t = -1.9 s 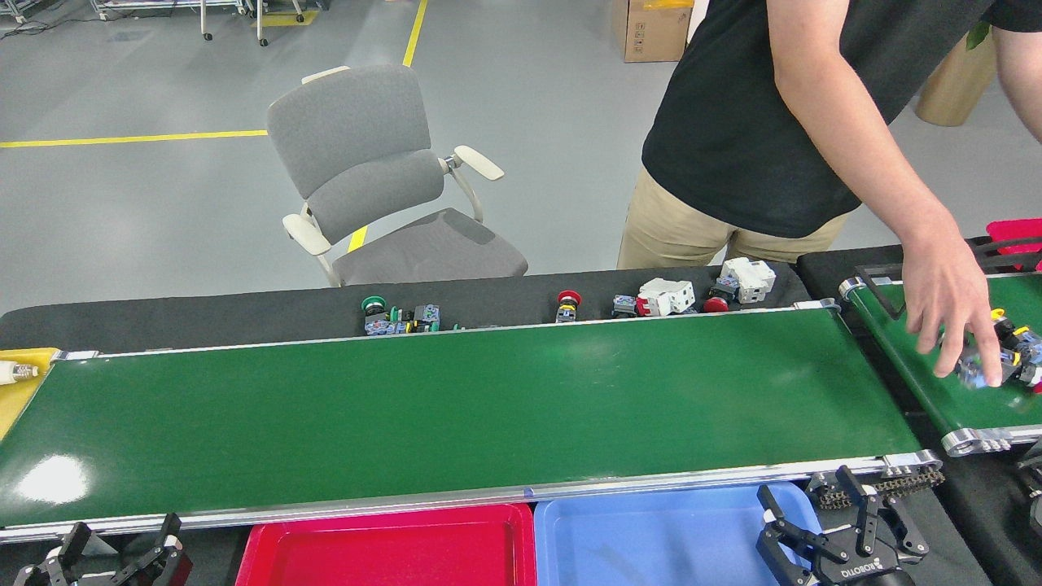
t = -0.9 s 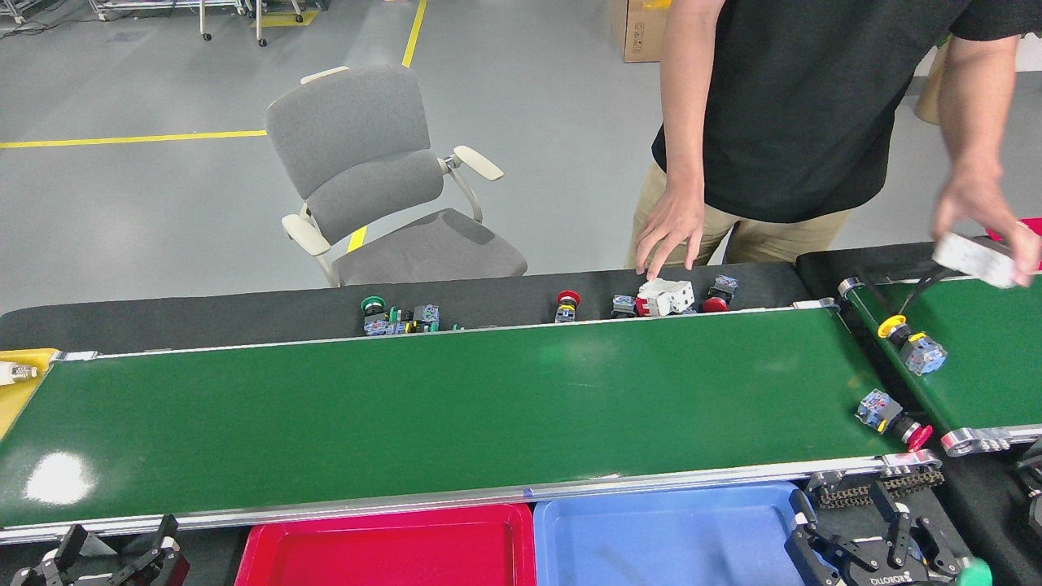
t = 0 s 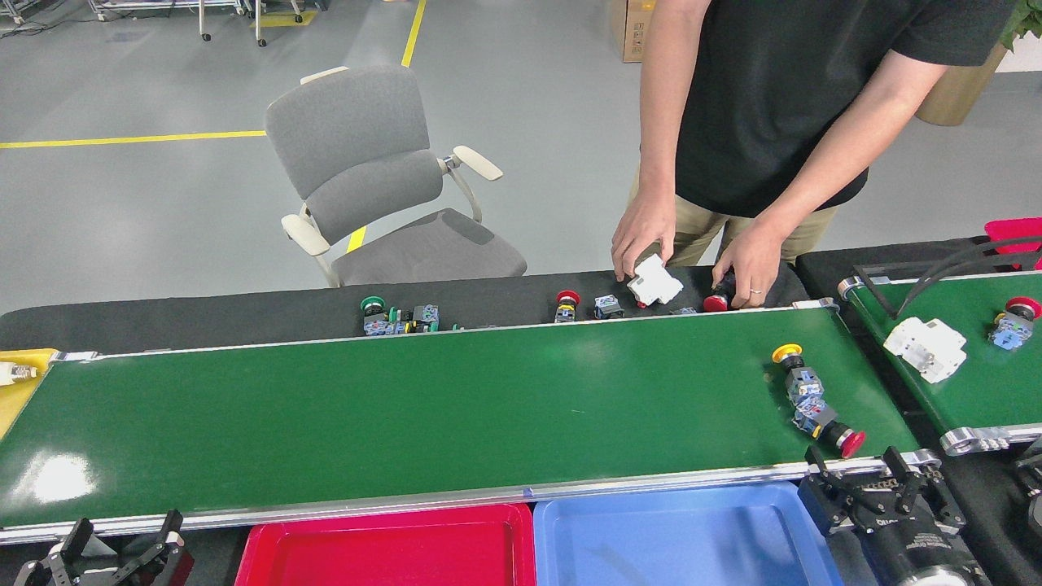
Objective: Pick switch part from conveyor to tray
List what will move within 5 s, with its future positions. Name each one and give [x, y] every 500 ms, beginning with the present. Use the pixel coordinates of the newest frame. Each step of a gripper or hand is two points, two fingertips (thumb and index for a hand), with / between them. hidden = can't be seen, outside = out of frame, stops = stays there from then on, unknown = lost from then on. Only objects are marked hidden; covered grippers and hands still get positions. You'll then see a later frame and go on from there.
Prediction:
yellow push-button switch: [798, 374] [766, 379] [733, 380] [716, 388] [682, 390] [628, 388] [592, 389] [566, 391] [534, 393] [485, 395] [434, 399]
red push-button switch: [829, 426] [792, 429] [762, 421] [552, 437] [445, 563] [410, 584] [406, 584] [414, 583] [414, 583] [406, 584] hidden
green push-button switch: hidden [939, 568] [941, 570] [965, 582] [967, 583] [1019, 427] hidden hidden hidden [1003, 347] [948, 341]
white circuit breaker: [925, 347] [849, 376] [823, 380] [809, 391] [775, 395] [718, 390] [683, 391] [656, 396] [651, 405] [705, 429] [768, 515]
white circuit breaker: [653, 282] [655, 282] [659, 282] [682, 286] [687, 286] [667, 282] [665, 282] [677, 285] [685, 286] hidden [992, 319]
red push-button switch: [1014, 322] [971, 327] [930, 331] [881, 344] [851, 348] [796, 344] [762, 346] [738, 350] [708, 351] [660, 350] [608, 350]
red push-button switch: [720, 295] hidden [1033, 338] [1022, 364] [984, 372] [856, 380] [818, 385] [794, 391] [765, 394] [715, 390] [662, 389]
red push-button switch: [645, 306] [679, 306] [701, 302] [1008, 291] hidden [983, 358] [945, 367] [877, 408] [846, 411] [794, 406] [740, 403]
red push-button switch with yellow collar: [567, 306] [567, 306] [571, 306] [593, 308] [597, 308] [583, 306] [764, 257] [1015, 374] [975, 388] [894, 406] [831, 405]
red push-button switch: [607, 308] [607, 308] [612, 308] [633, 311] [636, 311] [616, 308] [733, 246] hidden hidden [967, 387] [916, 424]
green push-button switch: [376, 316] [376, 316] [381, 315] [402, 310] [407, 309] [387, 312] [385, 312] [397, 311] [400, 310] [389, 312] [376, 316]
green push-button switch: [427, 319] [427, 319] [431, 317] [453, 313] [457, 313] [437, 315] [436, 316] [447, 314] [451, 313] [439, 315] [426, 318]
green push-button switch: [402, 322] [402, 322] [407, 322] [428, 318] [433, 317] [413, 320] [411, 321] [423, 319] [426, 318] [415, 320] [402, 323]
green push-button switch: [456, 329] [456, 329] [460, 327] [482, 324] [486, 324] [466, 325] [465, 326] [476, 325] [480, 324] [468, 325] [456, 328]
hand on the left: [666, 260]/[628, 277] [711, 309]/[645, 317] [718, 302]/[657, 313] [898, 221]/[874, 236] [749, 188]/[735, 207] [642, 302]/[588, 308] [783, 234]/[740, 267] [931, 254]/[928, 284] [704, 259]/[672, 287] [707, 233]/[697, 258] [512, 283]/[460, 312]
hand on the right: [715, 283]/[736, 306] [1024, 246]/[1038, 253] [980, 239]/[1006, 262] [1030, 266]/[1036, 297] [974, 531]/[1027, 537] [990, 421]/[1032, 432] outside outside [842, 230]/[847, 261] [958, 255]/[972, 278] [660, 275]/[670, 309]
robot's left gripper: [91, 523]/[175, 516] [93, 517]/[176, 510] [94, 512]/[177, 505] [120, 486]/[199, 483] [137, 481]/[214, 481] [134, 500]/[211, 500] [126, 497]/[204, 497] [139, 491]/[215, 491] [144, 484]/[219, 484] [283, 444]/[350, 462] [365, 427]/[430, 443]
robot's right gripper: [887, 453]/[814, 452] [804, 419]/[764, 421] [755, 408]/[748, 410] [546, 419]/[528, 445] [503, 453]/[474, 519] [744, 477]/[684, 491] [801, 464]/[728, 467] [695, 414]/[631, 426] [628, 408]/[625, 409] [678, 431]/[673, 432] [826, 510]/[751, 519]

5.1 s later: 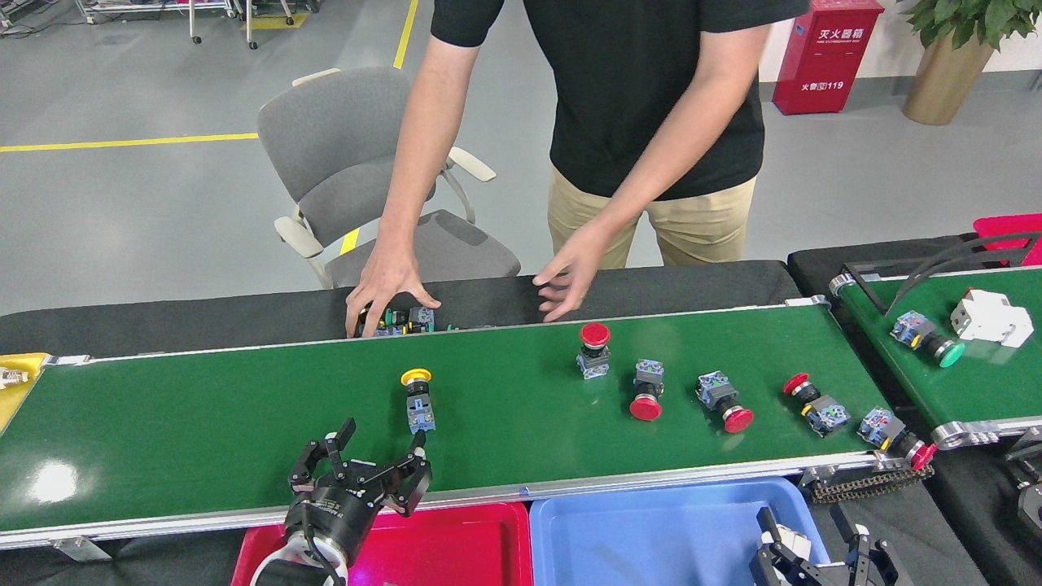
yellow push-button switch: [418, 400] [393, 399] [369, 397] [399, 439] [456, 532] [473, 564] [474, 563] [465, 550] [429, 558] [430, 558] [443, 553]
green push-button switch: [926, 339] [873, 377] [826, 391] [799, 397] [776, 402] [751, 409] [713, 409] [665, 405] [585, 401] [549, 404] [527, 407]
white circuit breaker: [786, 545] [782, 566] [798, 560] [801, 563] [809, 568] [822, 573] [821, 573] [808, 568] [766, 549] [765, 549] [781, 557]
white circuit breaker: [992, 319] [963, 327] [931, 336] [901, 356] [862, 380] [840, 390] [802, 389] [755, 384] [669, 371] [635, 376] [615, 381]
red push-button switch: [593, 350] [571, 353] [541, 354] [514, 355] [489, 356] [465, 356] [428, 356] [382, 360] [297, 379] [259, 382] [245, 381]
red push-button switch: [646, 389] [623, 392] [592, 395] [563, 397] [537, 398] [510, 399] [474, 400] [427, 402] [349, 404] [327, 378] [311, 373]
red push-button switch: [725, 402] [701, 405] [669, 407] [624, 419] [542, 468] [491, 522] [510, 526] [513, 541] [478, 547] [477, 547] [492, 545]
red push-button switch with yellow collar: [814, 404] [792, 409] [760, 414] [732, 418] [705, 423] [679, 428] [640, 428] [592, 427] [511, 428] [474, 431] [452, 433]
red push-button switch: [897, 438] [877, 445] [842, 452] [814, 459] [787, 465] [758, 473] [716, 474] [665, 469] [586, 464] [549, 469] [523, 471]
green push-button switch: [373, 317] [443, 317] [569, 303] [797, 290] [1021, 329] [977, 412] [895, 446] [847, 437] [759, 417] [721, 422] [701, 430]
green push-button switch: [422, 319] [490, 311] [602, 293] [812, 282] [1020, 316] [970, 376] [900, 405] [850, 398] [761, 378] [726, 383] [710, 391]
green push-button switch: [399, 324] [469, 317] [588, 298] [664, 280] hidden hidden hidden [1011, 366] [901, 342] [847, 394] [830, 407]
green push-button switch: [453, 329] [532, 304] [642, 269] [671, 228] hidden hidden hidden [1019, 346] [962, 324] [920, 331] [885, 353]
hand on the left: [438, 304]/[368, 335] [495, 296]/[450, 325] [604, 275]/[583, 309] [815, 263]/[805, 295] [1001, 258]/[991, 296] [885, 241]/[892, 275] [755, 223]/[747, 241] [693, 215]/[680, 229] [663, 213]/[660, 228] [630, 195]/[619, 210] [643, 197]/[635, 212]
hand on the right: [536, 280]/[544, 319] [511, 299]/[545, 317] [634, 283]/[646, 299] [812, 254]/[824, 278] [1022, 236]/[1039, 269] outside outside [865, 212]/[884, 220] [923, 296]/[1002, 342] [772, 203]/[783, 212] outside
robot's left gripper: [360, 425]/[424, 438] [353, 400]/[416, 410] [358, 385]/[407, 390] [391, 406]/[392, 407] [434, 519]/[483, 569] [243, 475]/[315, 475] [285, 438]/[353, 453] [352, 417]/[413, 441] [265, 411]/[330, 417] [230, 384]/[290, 383] [258, 372]/[268, 371]
robot's right gripper: [840, 510]/[764, 516] [795, 449]/[723, 454] [683, 401]/[641, 404] [642, 391]/[635, 392] [523, 465]/[516, 472] [510, 494]/[460, 555] [537, 499]/[488, 557] [559, 471]/[506, 525] [771, 475]/[702, 479] [634, 447]/[572, 477] [538, 451]/[500, 473]

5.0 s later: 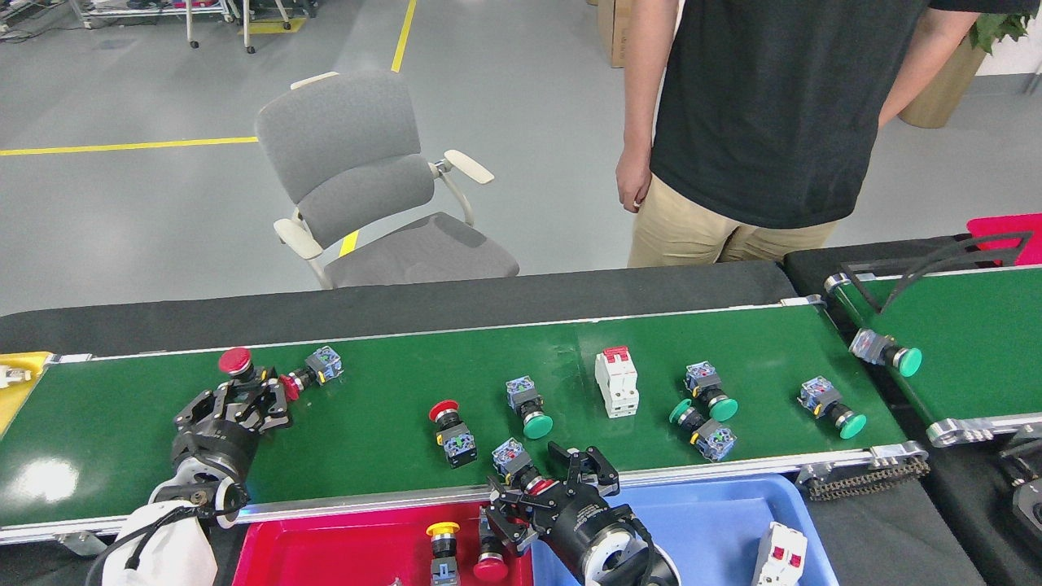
red push-button switch: [396, 584] [410, 583] hidden hidden hidden hidden hidden hidden hidden hidden [423, 583]
green push-button switch: [527, 407] [515, 410] [481, 411] [439, 414] [400, 417] [369, 417] [335, 418] [327, 424] [287, 430] [242, 433] [224, 421]
white circuit breaker: [780, 557] [802, 566] [809, 568] [805, 568] [803, 568] [807, 568] [808, 568] [822, 573] [818, 572] [813, 570] [823, 573]
white circuit breaker: [615, 381] [605, 387] [572, 389] [532, 391] [492, 393] [460, 394] [428, 396] [405, 393] [364, 396] [321, 399] [299, 391]
red push-button switch: [241, 376] [380, 520] [393, 525] [389, 528] [387, 529] [391, 526] [391, 526] [406, 516] [393, 529] [386, 534] [396, 529]
red push-button switch: [311, 373] [308, 367] [278, 366] [238, 370] [202, 372] [175, 370] [145, 371] [134, 359] [94, 363] [49, 383] [49, 376]
red push-button switch: [492, 545] [507, 547] [514, 546] [511, 544] [509, 543] [513, 542] [513, 542] [524, 542] [519, 542] [515, 542] [523, 539]
red push-button switch with yellow collar: [453, 433] [436, 431] [401, 432] [358, 436] [318, 438] [286, 438] [264, 445] [373, 551] [389, 574] stops
red push-button switch: [523, 470] [526, 478] [493, 557] [472, 565] [471, 565] [475, 563] [475, 563] [486, 563] [481, 567] [475, 568] [485, 565]
green push-button switch: [702, 430] [689, 441] [655, 445] [612, 446] [570, 448] [535, 449] [501, 451] [475, 448] [432, 452] [386, 454] [360, 447]
green push-button switch: [710, 391] [701, 401] [670, 405] [628, 406] [590, 407] [558, 409] [524, 410] [501, 409] [460, 411] [415, 413] [391, 409]
green push-button switch: [830, 407] [826, 424] [793, 429] [750, 428] [709, 429] [672, 433] [602, 438] [515, 547] hidden hidden hidden
green push-button switch: [886, 352] [866, 392] [836, 399] [794, 399] [756, 398] [725, 402] [693, 404] [671, 408] [630, 409] [586, 409] [560, 408]
robot's left gripper: [254, 374]/[264, 374] [382, 506]/[422, 554] [261, 472]/[323, 497] [244, 474]/[311, 494] [263, 457]/[329, 471] [256, 444]/[318, 454] [273, 440]/[280, 440] [353, 512]/[402, 562] [233, 504]/[304, 512] [212, 454]/[284, 454] [195, 426]/[265, 419]
robot's right gripper: [540, 451]/[499, 475] [518, 469]/[516, 470] [518, 516]/[462, 579] [775, 490]/[700, 487] [801, 448]/[725, 439] [675, 426]/[656, 427] [602, 434]/[591, 438] [506, 506]/[466, 581] [719, 485]/[656, 507] [768, 463]/[696, 467] [580, 407]/[522, 433]

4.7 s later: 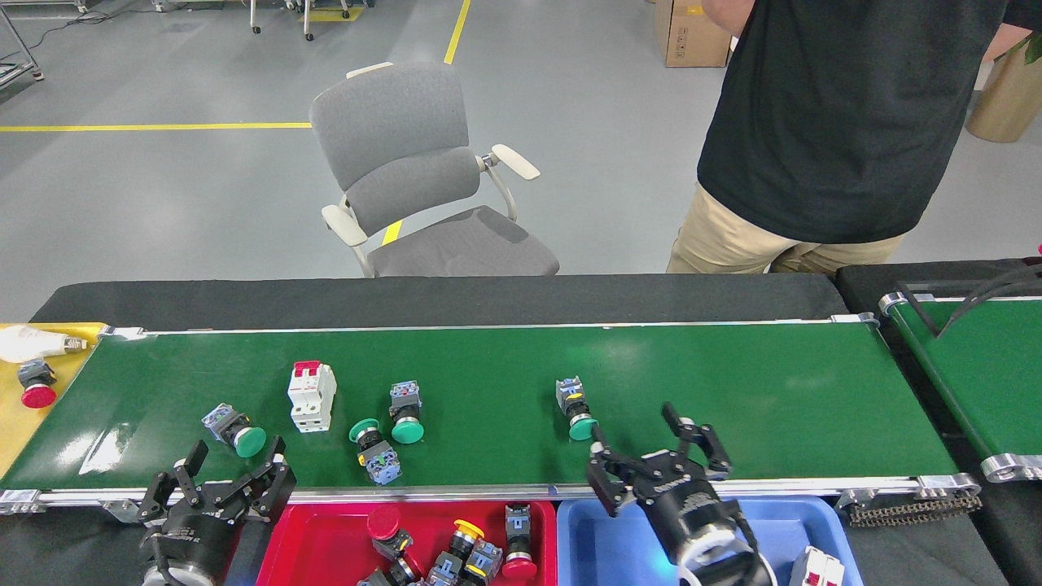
yellow push-button switch: [456, 553] [464, 550] [465, 550] [464, 551] [457, 554] [446, 556] [434, 558] stops
green push-button switch: [234, 430] [217, 416] [241, 414] [305, 463] [337, 512] [323, 526] [308, 534] stops
white circuit breaker: [817, 571] [827, 574] [826, 575] [827, 575] [824, 575] [809, 573] [790, 569] [781, 566] [780, 566] [784, 569] [787, 571]
white circuit breaker: [311, 396] [291, 388] [288, 378] [276, 374] [237, 378] [185, 387] [127, 401] [78, 410] [41, 413] [13, 420] hidden
red push-button switch: [389, 532] [400, 526] [400, 526] [405, 539] [409, 548] [402, 548] [388, 552] [382, 554] [381, 555] [391, 551] [399, 549]
red push-button switch: [37, 383] [56, 372] [55, 372] [56, 372] [48, 376] [27, 390] [4, 409] hidden hidden hidden hidden
red push-button switch: [518, 542] [527, 537] [527, 538] [528, 540] [526, 543] [516, 546] [503, 547] stops
red push-button switch: [480, 566] [488, 563] [487, 563] [488, 565] [486, 569] [478, 573] [466, 575] stops
green push-button switch: [376, 451] [350, 445] [323, 439] [342, 467] [362, 519] [349, 548] [338, 557] [332, 558] stops
green push-button switch: [405, 412] [382, 407] [349, 406] [332, 406] [304, 409] [253, 418] [196, 429] [151, 430] [175, 434] [304, 522] [357, 561]
green push-button switch: [575, 409] [550, 407] [509, 481] [493, 542] [497, 542] [488, 533] [475, 536] stops
robot's left gripper: [210, 444]/[281, 443] [194, 415]/[261, 406] [216, 408]/[233, 405] [307, 439]/[328, 446] [350, 514]/[400, 558] [226, 488]/[297, 491] [179, 441]/[250, 435] [133, 431]/[199, 415] [158, 428]/[169, 425] [318, 551]/[373, 583] [178, 537]/[254, 529]
robot's right gripper: [670, 411]/[604, 428] [553, 407]/[524, 421] [519, 410]/[512, 413] [498, 495]/[450, 561] [818, 438]/[746, 440] [854, 465]/[779, 462] [823, 457]/[751, 458] [819, 443]/[747, 445] [811, 434]/[738, 437] [815, 448]/[742, 452] [849, 462]/[770, 464]

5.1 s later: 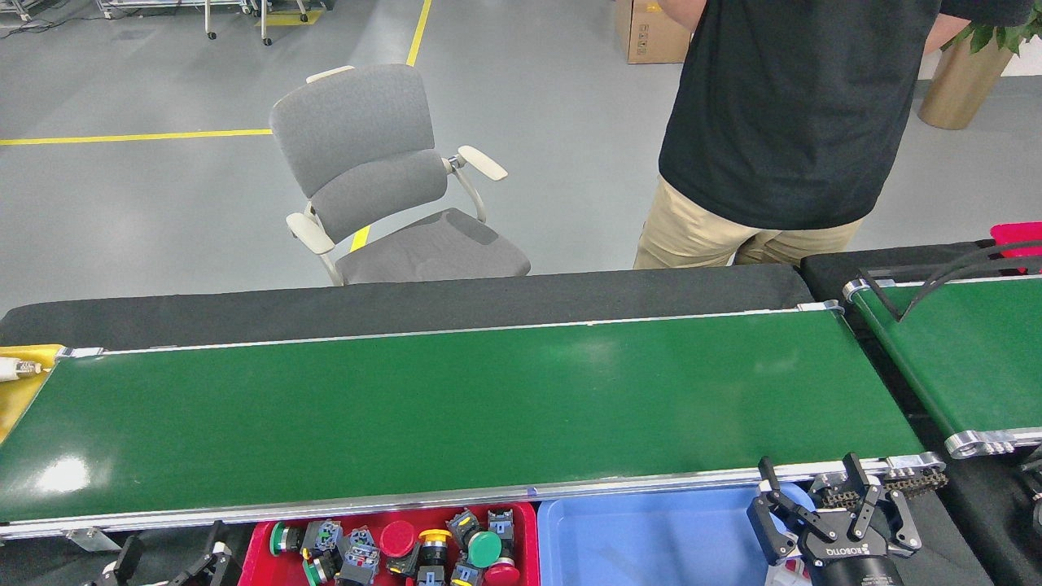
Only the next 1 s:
robot's left gripper: [147, 541]/[225, 528] [105, 525]/[189, 522] [98, 529]/[183, 526]
robot's right gripper: [850, 460]/[771, 463] [828, 469]/[751, 475] [814, 473]/[738, 479]

